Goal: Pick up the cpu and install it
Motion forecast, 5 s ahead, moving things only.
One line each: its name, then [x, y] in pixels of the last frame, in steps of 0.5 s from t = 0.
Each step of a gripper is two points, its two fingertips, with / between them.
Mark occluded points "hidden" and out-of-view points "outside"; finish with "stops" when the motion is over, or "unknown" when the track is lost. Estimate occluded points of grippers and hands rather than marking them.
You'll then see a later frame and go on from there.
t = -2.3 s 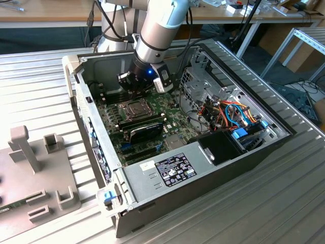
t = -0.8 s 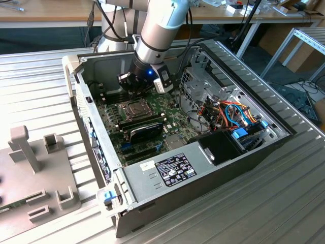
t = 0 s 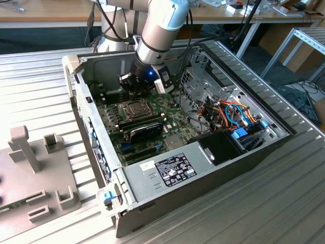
gripper: [134, 97]/[134, 97] [134, 97]/[134, 97] [134, 97]/[134, 97] [134, 97]/[134, 97] [133, 94]/[133, 94] [133, 93]/[133, 93] [133, 92]/[133, 92] [129, 92]/[129, 92] [128, 91]/[128, 91] stops

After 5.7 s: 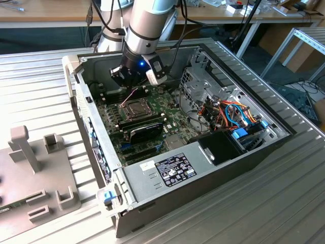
gripper: [128, 91]/[128, 91] [128, 91]/[128, 91] [128, 91]/[128, 91] [128, 92]/[128, 92] [129, 92]/[128, 92] [130, 92]/[129, 92] [131, 93]/[131, 93] [131, 94]/[131, 94] [132, 95]/[131, 95] stops

